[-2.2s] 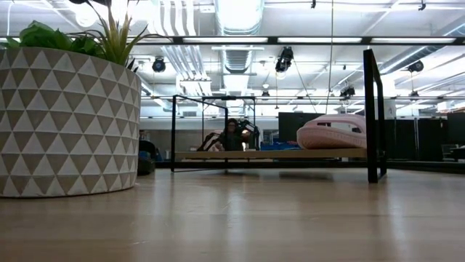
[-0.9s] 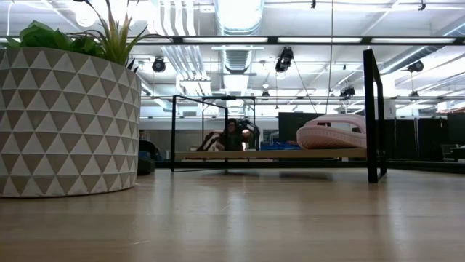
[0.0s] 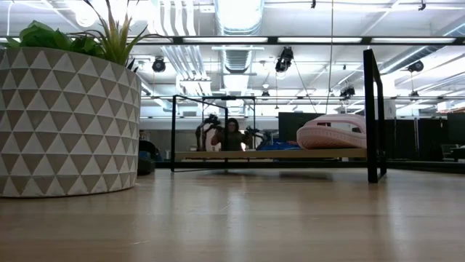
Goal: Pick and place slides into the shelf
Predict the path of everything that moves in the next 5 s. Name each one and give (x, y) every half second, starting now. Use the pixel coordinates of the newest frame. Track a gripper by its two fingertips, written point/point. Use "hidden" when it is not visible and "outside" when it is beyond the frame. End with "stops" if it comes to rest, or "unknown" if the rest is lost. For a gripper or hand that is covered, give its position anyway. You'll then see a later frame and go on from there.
pink slide sandal: hidden hidden hidden hidden (239, 16) (242, 16) (244, 15) (244, 12) (250, 34) (261, 72) (272, 111)
robot's left gripper: outside outside outside outside outside outside outside outside (241, 3)/(241, 3) (267, 60)/(267, 60) (273, 89)/(273, 89)
robot's right gripper: outside outside outside (301, 30)/(299, 26) (300, 35)/(299, 32) (300, 35)/(299, 32) (299, 35)/(298, 31) (310, 9)/(313, 2) outside stops

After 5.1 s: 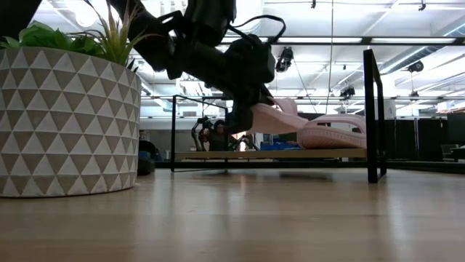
pink slide sandal: (275, 119) (276, 125) (276, 129) (276, 135) stops
robot's left gripper: (273, 91)/(273, 91) (277, 94)/(277, 94) (279, 104)/(279, 104) (284, 109)/(284, 113) (284, 94)/(285, 112) (271, 27)/(266, 26) outside outside outside outside (174, 44)/(180, 42)

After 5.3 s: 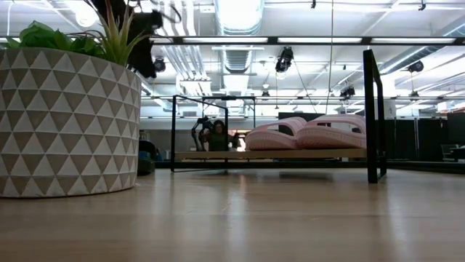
black slide sandal: (124, 159) (124, 159) (124, 159) (124, 158) (124, 157) (125, 156) (134, 118) (141, 73) (171, 76) (208, 91) (224, 106)
robot's left gripper: (152, 68)/(158, 67) (138, 101)/(138, 108) (137, 112)/(133, 123) (135, 124)/(133, 135) (133, 139)/(131, 151) (133, 141)/(133, 142) (133, 104)/(133, 104) (143, 62)/(143, 62) (197, 45)/(197, 45) (232, 68)/(232, 68) (240, 91)/(240, 91)

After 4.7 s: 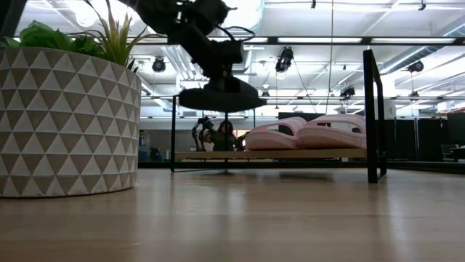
black slide sandal: (222, 97) (223, 113) (216, 132) (208, 139) stops
robot's left gripper: (236, 83)/(236, 83) (237, 102)/(237, 102) (231, 119)/(231, 119) (224, 125)/(224, 125) (223, 124)/(223, 127) (227, 114)/(224, 127) (239, 90)/(236, 101) (241, 87)/(240, 89) (243, 34)/(243, 34) outside outside

